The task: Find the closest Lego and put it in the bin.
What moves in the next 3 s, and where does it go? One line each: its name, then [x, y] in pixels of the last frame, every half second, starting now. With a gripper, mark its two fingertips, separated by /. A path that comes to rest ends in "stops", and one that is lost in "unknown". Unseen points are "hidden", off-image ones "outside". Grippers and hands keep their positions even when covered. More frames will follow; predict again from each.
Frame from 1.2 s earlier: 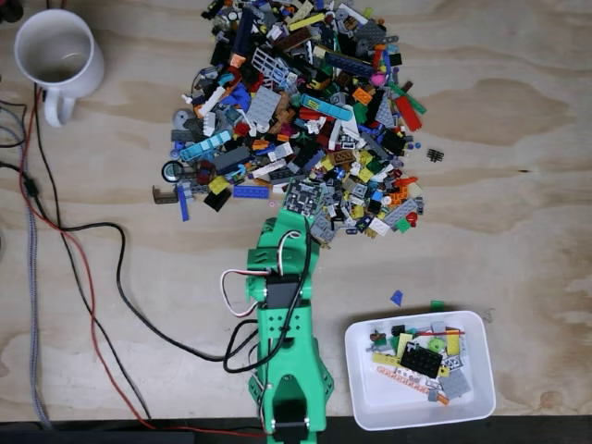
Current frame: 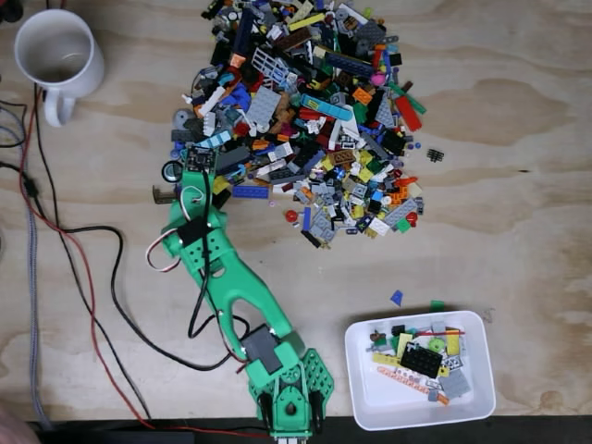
gripper: [201, 217]/[198, 227] [178, 203]/[176, 212] [176, 200]/[175, 208] [177, 197]/[177, 198] [185, 189]/[184, 190] [345, 242]/[345, 242] [415, 343]/[414, 343]

